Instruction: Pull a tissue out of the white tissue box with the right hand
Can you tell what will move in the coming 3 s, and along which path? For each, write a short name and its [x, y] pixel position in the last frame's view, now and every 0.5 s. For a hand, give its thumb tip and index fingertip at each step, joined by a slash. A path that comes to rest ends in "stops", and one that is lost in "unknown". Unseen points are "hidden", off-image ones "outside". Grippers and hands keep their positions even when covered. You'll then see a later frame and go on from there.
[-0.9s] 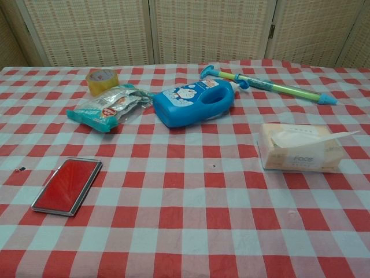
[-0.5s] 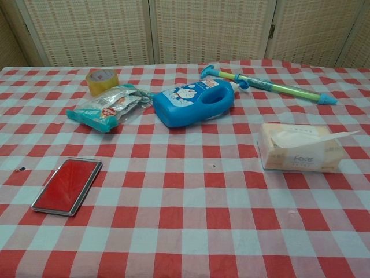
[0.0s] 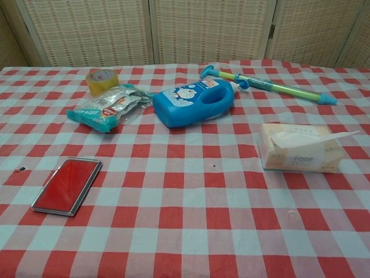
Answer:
cream tissue pack: [300, 148] [300, 148] [300, 148] [311, 152] [317, 154] stops
white tissue sheet: [307, 139] [307, 139] [313, 141] [339, 131] [365, 134] hidden hidden
black and silver robot hand: outside [352, 144]/[343, 120] [331, 129]/[322, 131] outside outside outside outside

